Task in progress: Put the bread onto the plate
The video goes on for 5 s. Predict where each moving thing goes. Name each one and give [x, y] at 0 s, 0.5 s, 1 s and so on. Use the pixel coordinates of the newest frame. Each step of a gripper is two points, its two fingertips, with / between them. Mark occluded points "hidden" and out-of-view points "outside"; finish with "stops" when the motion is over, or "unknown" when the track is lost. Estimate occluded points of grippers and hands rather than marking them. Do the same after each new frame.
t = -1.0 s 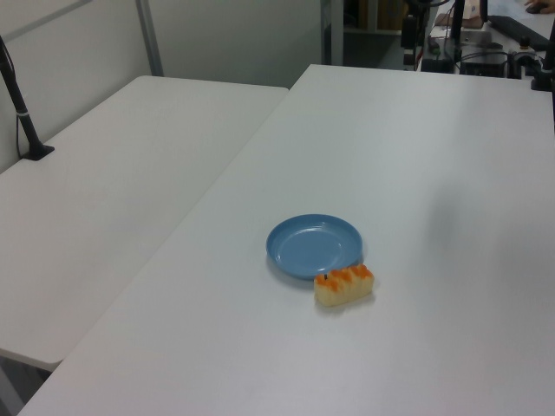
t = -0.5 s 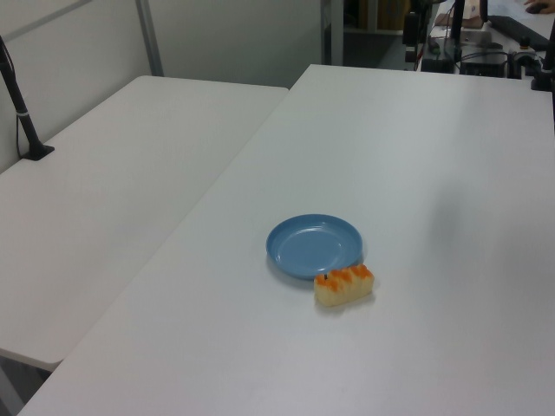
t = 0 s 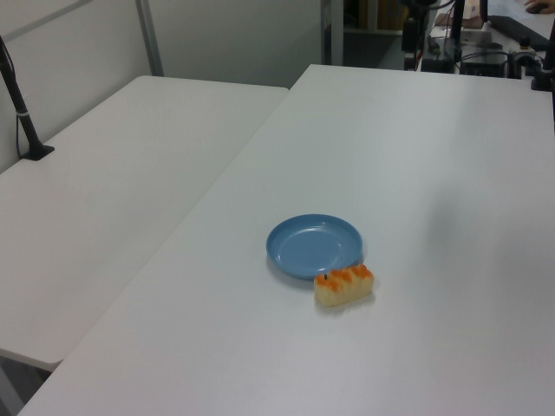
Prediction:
bread with orange topping: [343, 285] [343, 285] [343, 285] [343, 285] [343, 286] [342, 289] [336, 290] [330, 250] [324, 222] [319, 238] [319, 243]
gripper: [418, 51]/[410, 69] [403, 88]/[402, 108] [388, 144]/[392, 168] [371, 212]/[373, 240] [361, 256]/[362, 288] [357, 277]/[356, 295] [350, 285]/[350, 288] [344, 249]/[343, 252] [339, 221]/[337, 223] [332, 237]/[329, 240] [338, 232]/[319, 248]

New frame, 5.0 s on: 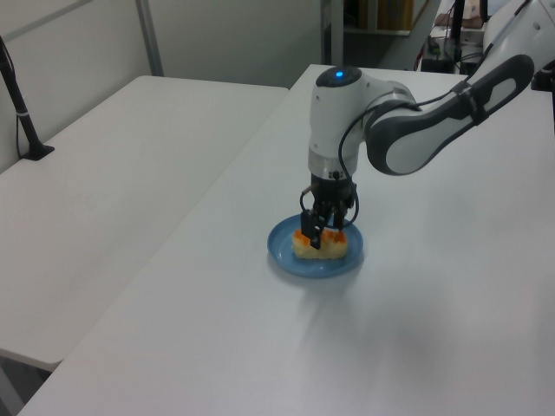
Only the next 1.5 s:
gripper: [338, 231]/[318, 247] [331, 185]/[303, 203] [367, 114]/[350, 135] [410, 55]/[397, 73]

